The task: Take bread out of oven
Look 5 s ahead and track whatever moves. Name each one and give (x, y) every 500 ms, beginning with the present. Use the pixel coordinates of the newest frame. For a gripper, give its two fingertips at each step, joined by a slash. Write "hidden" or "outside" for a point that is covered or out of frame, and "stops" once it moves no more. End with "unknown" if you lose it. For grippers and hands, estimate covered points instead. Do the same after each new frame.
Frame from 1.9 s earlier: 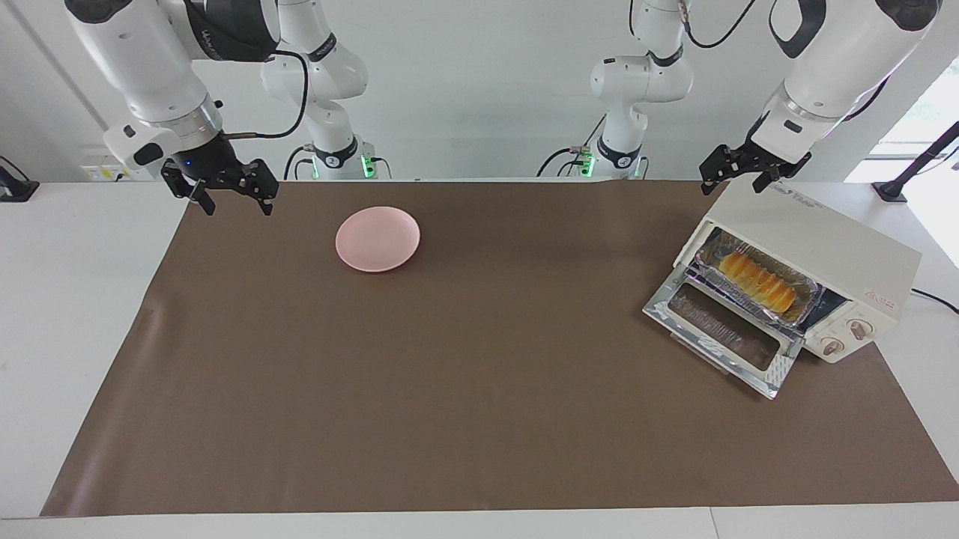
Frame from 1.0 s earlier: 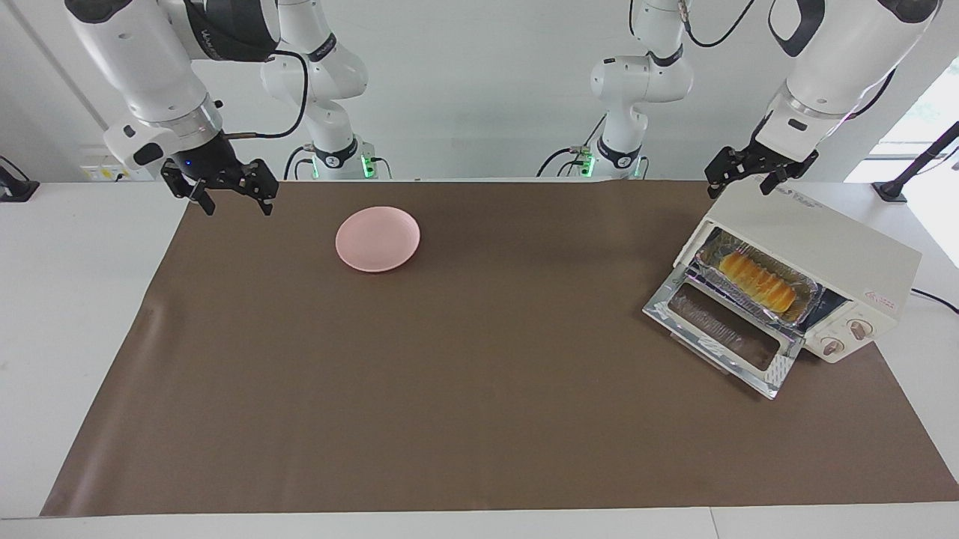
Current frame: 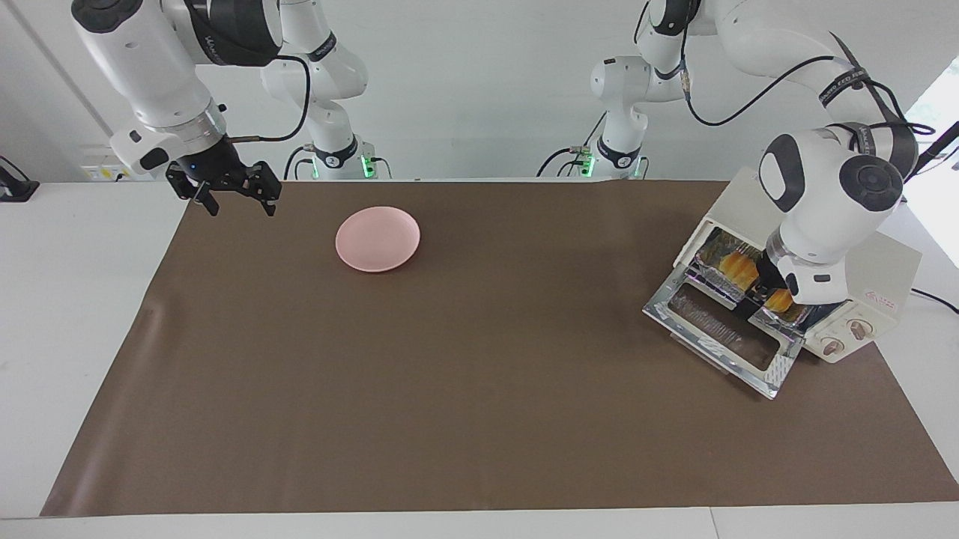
foil tray: (755, 279) (755, 279) (755, 281) (753, 296) (577, 291) (500, 294) (477, 295) stops
ridged yellow bread: (757, 281) (757, 281) (757, 284) (755, 301) (577, 305) (498, 303) (477, 304) stops
robot's left gripper: (739, 316)/(764, 284) (722, 323)/(742, 295) (733, 303)/(736, 299) (729, 315)/(730, 315) (547, 302)/(548, 302) (448, 293)/(449, 293) (444, 297)/(468, 295) (599, 255)/(639, 242) (708, 210)/(756, 201) (704, 189)/(751, 182) (699, 202)/(746, 196)
robot's right gripper: (217, 211)/(269, 212) (217, 209)/(270, 210) (219, 210)/(272, 210) (219, 210)/(271, 210) (216, 211)/(268, 212) (214, 227)/(262, 229) (214, 226)/(262, 228) (288, 239)/(337, 235) (403, 275)/(447, 268) (411, 302)/(449, 298) (423, 302)/(442, 300)

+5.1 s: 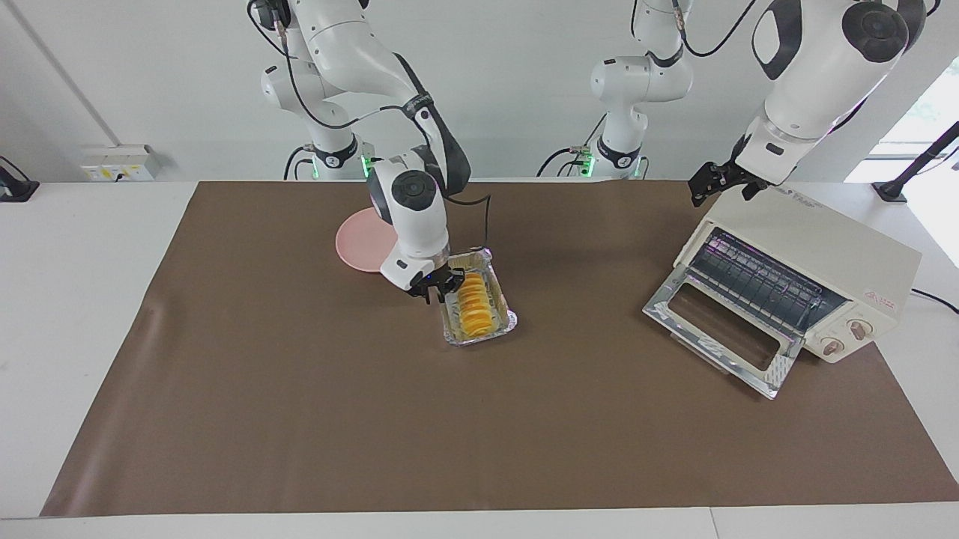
foil tray: (474, 296) (466, 304) (397, 327) (362, 333) stops
ridged yellow bread: (474, 304) (465, 313) (399, 336) (365, 343) stops
robot's right gripper: (427, 301)/(441, 300) (432, 302)/(432, 302) (359, 323)/(360, 323) (335, 327)/(335, 326) (336, 326)/(336, 326) (321, 315)/(345, 312) (256, 248)/(304, 243) (289, 274)/(337, 270) (320, 323)/(363, 320) (340, 332)/(381, 331) (352, 332)/(387, 331)

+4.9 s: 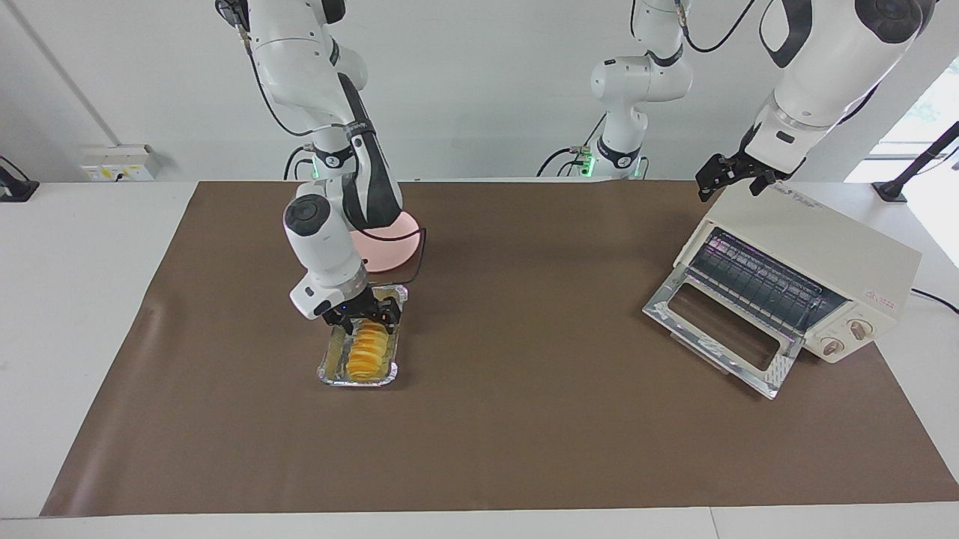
ridged yellow bread: (369, 343) (366, 343) (357, 317) (362, 254) (375, 234) stops
robot's right gripper: (351, 332)/(388, 331) (366, 333)/(375, 333) (357, 301)/(362, 301) (364, 231)/(368, 231) (377, 219)/(380, 218) (377, 230)/(381, 229) (379, 233)/(387, 232) (339, 210)/(379, 207) (271, 178)/(319, 176) (221, 156)/(274, 155) (205, 187)/(260, 187)

